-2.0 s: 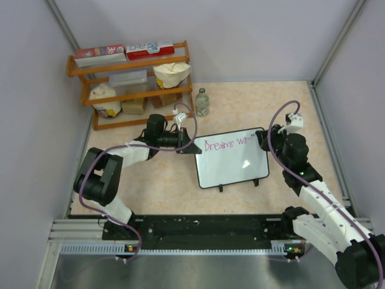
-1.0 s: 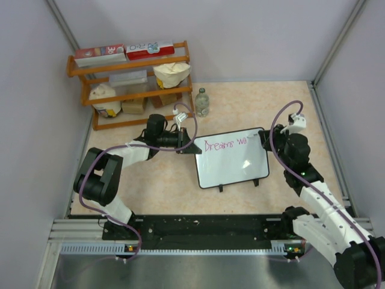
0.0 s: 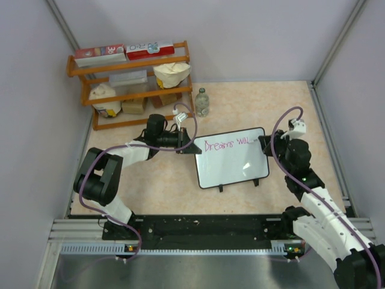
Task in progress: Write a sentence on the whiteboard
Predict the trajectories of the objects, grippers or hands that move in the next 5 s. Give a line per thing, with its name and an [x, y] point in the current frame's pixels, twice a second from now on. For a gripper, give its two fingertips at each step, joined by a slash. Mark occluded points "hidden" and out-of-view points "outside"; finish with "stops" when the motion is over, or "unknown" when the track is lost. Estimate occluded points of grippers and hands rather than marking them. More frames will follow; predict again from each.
white marker with pink tip: [259, 140] [259, 136] [259, 135] [260, 135] [260, 136] [260, 137] [262, 136] [264, 135] [264, 133] [262, 134] [262, 138]
robot's right gripper: [261, 136]/[262, 137] [261, 133]/[262, 134] [262, 132]/[263, 132] [263, 132]/[264, 133] [264, 133]/[265, 133] [264, 133]/[265, 134] [268, 133]/[269, 133] [266, 132]/[268, 132] [266, 130]/[267, 131] [265, 131]/[266, 132] [265, 135]/[266, 136]

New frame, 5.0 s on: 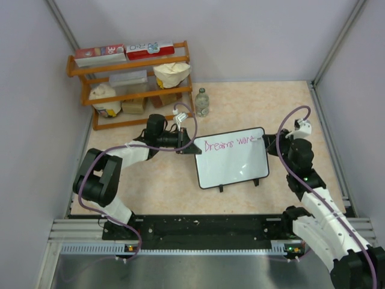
white marker with pink tip: [262, 138] [264, 139] [265, 138] [267, 129] [267, 131] [266, 135] [265, 138] stops
robot's right gripper: [265, 135]/[266, 136] [266, 137]/[267, 137] [268, 136]/[269, 136] [270, 126]/[271, 126] [270, 127]/[271, 127] [269, 131]/[270, 131] [268, 137]/[269, 137] [267, 136]/[269, 137] [268, 133]/[269, 134] [270, 132]/[271, 132] [271, 135]/[272, 135]

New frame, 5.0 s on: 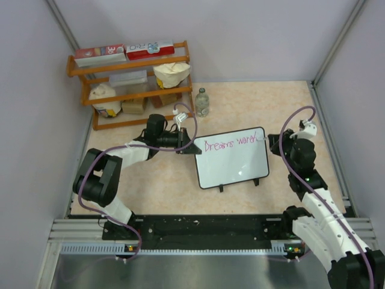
white marker with pink tip: [268, 138] [266, 138] [265, 138] [254, 140] [241, 144] [231, 146] [225, 148] [221, 150] [220, 150] stops
robot's right gripper: [271, 135]/[272, 135] [271, 138]/[272, 139] [266, 135]/[267, 135] [260, 136]/[261, 136] [242, 142]/[243, 142] [229, 143]/[230, 143] [220, 149]/[221, 148] [221, 147]/[222, 146] [220, 148]/[222, 147] [220, 151]/[221, 150] [219, 154]/[220, 154]

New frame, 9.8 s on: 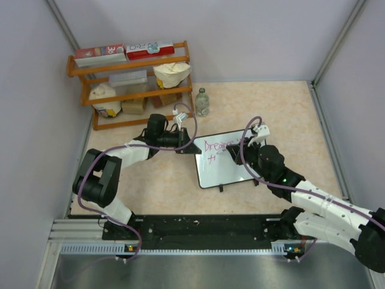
white marker with pink tip: [227, 148] [227, 147] [227, 146] [229, 150] [228, 151] [228, 152] [228, 153] [228, 152] [229, 153] [228, 157] [226, 157]
robot's right gripper: [228, 145]/[229, 145] [226, 145]/[227, 144] [228, 144]/[229, 144] [230, 147]/[231, 147] [229, 148]/[230, 147] [228, 150]/[229, 150] [230, 149]/[231, 149] [230, 149]/[231, 148] [230, 151]/[232, 151] [229, 154]/[230, 154] [227, 153]/[228, 153]

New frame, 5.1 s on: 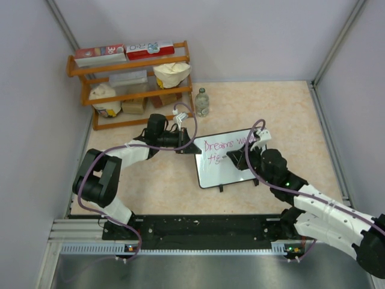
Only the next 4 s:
white marker with pink tip: [227, 155] [232, 147] [232, 146] [232, 149] [232, 153] [232, 152] [233, 149] [235, 150] [236, 152]
robot's right gripper: [228, 152]/[229, 151] [234, 143]/[235, 143] [233, 143]/[234, 143] [233, 146]/[235, 146] [234, 150]/[235, 150] [233, 148]/[234, 148] [235, 145]/[236, 145] [236, 147]/[237, 147] [237, 150]/[238, 149]

